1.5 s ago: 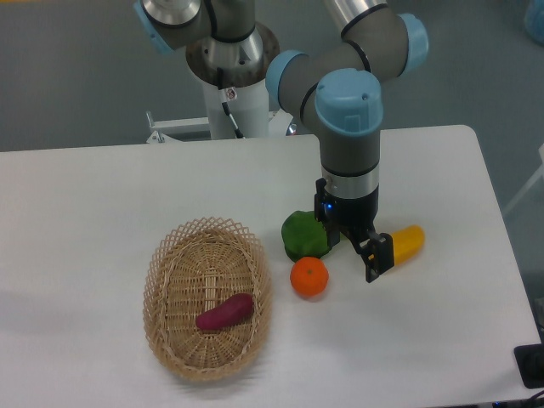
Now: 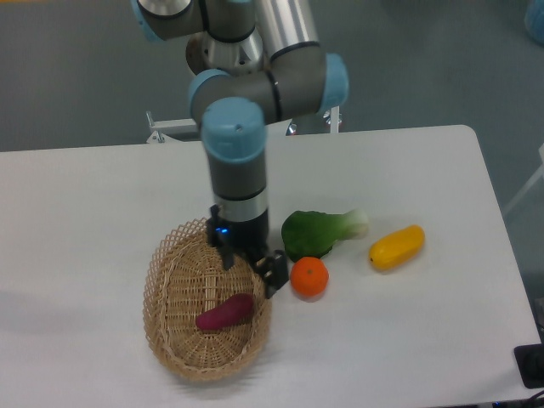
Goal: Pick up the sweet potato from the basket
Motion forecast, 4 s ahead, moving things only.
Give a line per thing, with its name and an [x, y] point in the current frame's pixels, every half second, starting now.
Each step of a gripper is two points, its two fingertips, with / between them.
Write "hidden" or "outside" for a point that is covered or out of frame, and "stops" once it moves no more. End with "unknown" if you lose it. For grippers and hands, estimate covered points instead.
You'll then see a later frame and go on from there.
purple sweet potato: [225, 313] [225, 313] [225, 313] [225, 313] [226, 314] [226, 315] [235, 314] [276, 311] [299, 309]
black gripper: [226, 268]/[270, 296] [218, 277]/[261, 306] [211, 286]/[252, 316] [206, 294]/[244, 324] [211, 299]/[243, 323] [217, 303]/[242, 322] [230, 306]/[250, 320] [272, 301]/[291, 315] [295, 298]/[314, 313]

